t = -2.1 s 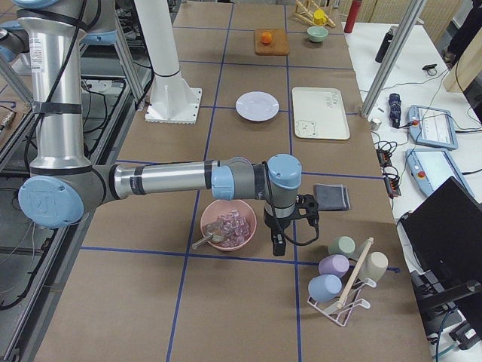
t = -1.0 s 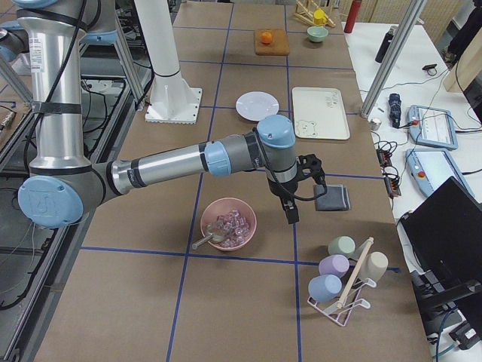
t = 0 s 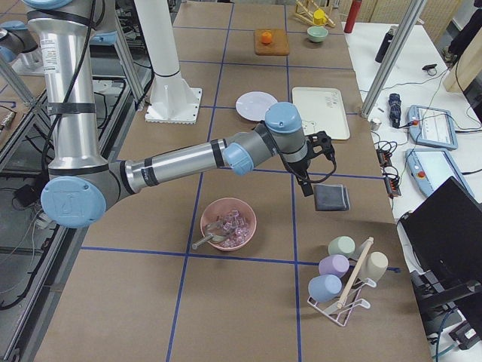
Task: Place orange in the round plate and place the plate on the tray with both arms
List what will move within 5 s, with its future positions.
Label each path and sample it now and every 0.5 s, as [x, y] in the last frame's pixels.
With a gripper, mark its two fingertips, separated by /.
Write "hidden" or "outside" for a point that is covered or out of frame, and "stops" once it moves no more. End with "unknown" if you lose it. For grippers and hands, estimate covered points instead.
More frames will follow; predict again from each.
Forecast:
orange: [266, 38] [266, 38] [266, 38] [266, 38] [266, 38] [270, 39] [280, 45] [273, 67] [265, 90] [261, 99] [258, 102]
robot's left gripper: outside [283, 14]/[280, 20] [270, 30]/[268, 36] [269, 36]/[266, 42] [268, 40]/[265, 46] [271, 41]/[268, 45] [282, 46]/[281, 52] [275, 68]/[276, 75] [264, 92]/[267, 100] [259, 102]/[261, 111] [258, 101]/[260, 113]
robot's right gripper: [299, 172]/[308, 194] [291, 140]/[293, 161] [284, 133]/[284, 153] [284, 134]/[284, 153] [285, 135]/[285, 154] [285, 135]/[285, 154] [280, 128]/[281, 148] [277, 119]/[273, 138] [271, 117]/[265, 136] [264, 117]/[258, 135] [260, 115]/[254, 134]

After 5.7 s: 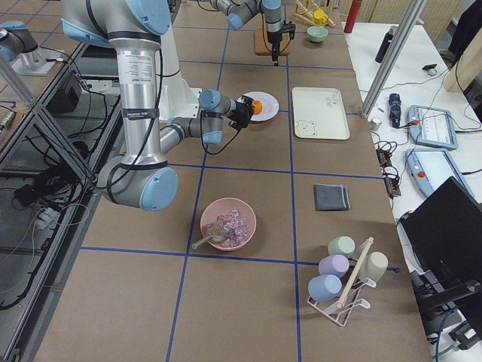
orange: [255, 107] [255, 107] [255, 107] [256, 107] [256, 107] [257, 106] [258, 105] [260, 105] [262, 104] [266, 102] [280, 94]
white round plate: [257, 106] [257, 106] [257, 106] [257, 106] [258, 105] [259, 105] [260, 105] [262, 104] [263, 103] [266, 101] [276, 92]
robot's left gripper: [279, 57]/[277, 67] [294, 19]/[290, 29] outside/[289, 1] outside stops
robot's right gripper: [253, 108]/[245, 125] [250, 105]/[241, 121] [247, 109]/[238, 124] [248, 109]/[239, 123] [249, 108]/[243, 117] [248, 110]/[244, 116] [249, 111]/[244, 118] [250, 112]/[246, 118] [251, 111]/[249, 113] [256, 104]/[255, 106] [261, 98]/[260, 99]

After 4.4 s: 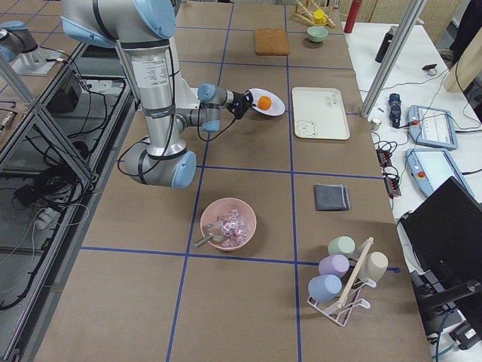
orange: [264, 103] [278, 95] [292, 88] [312, 95] [331, 103] [333, 105] stops
white round plate: [264, 102] [275, 94] [286, 86] [306, 93] [325, 100] [327, 103] stops
robot's right gripper: [255, 106]/[254, 107] [259, 99]/[259, 100] [276, 90]/[275, 91] [300, 95]/[300, 95] [316, 100]/[315, 100] [316, 97]/[313, 101] [303, 91]/[295, 105] [298, 112]/[295, 126] [298, 121]/[301, 133] [303, 149]/[313, 164] [289, 196]/[300, 218]

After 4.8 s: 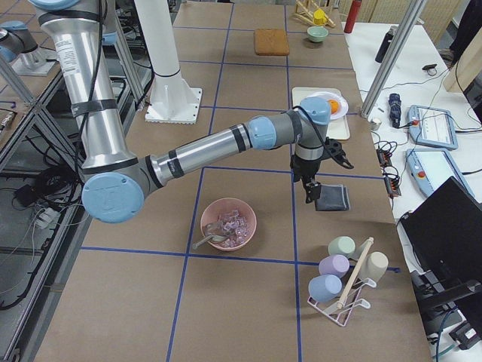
robot's right gripper: [296, 182]/[308, 201] [276, 213]/[285, 238] [273, 219]/[281, 244] [269, 226]/[276, 252] [271, 221]/[278, 247] stops

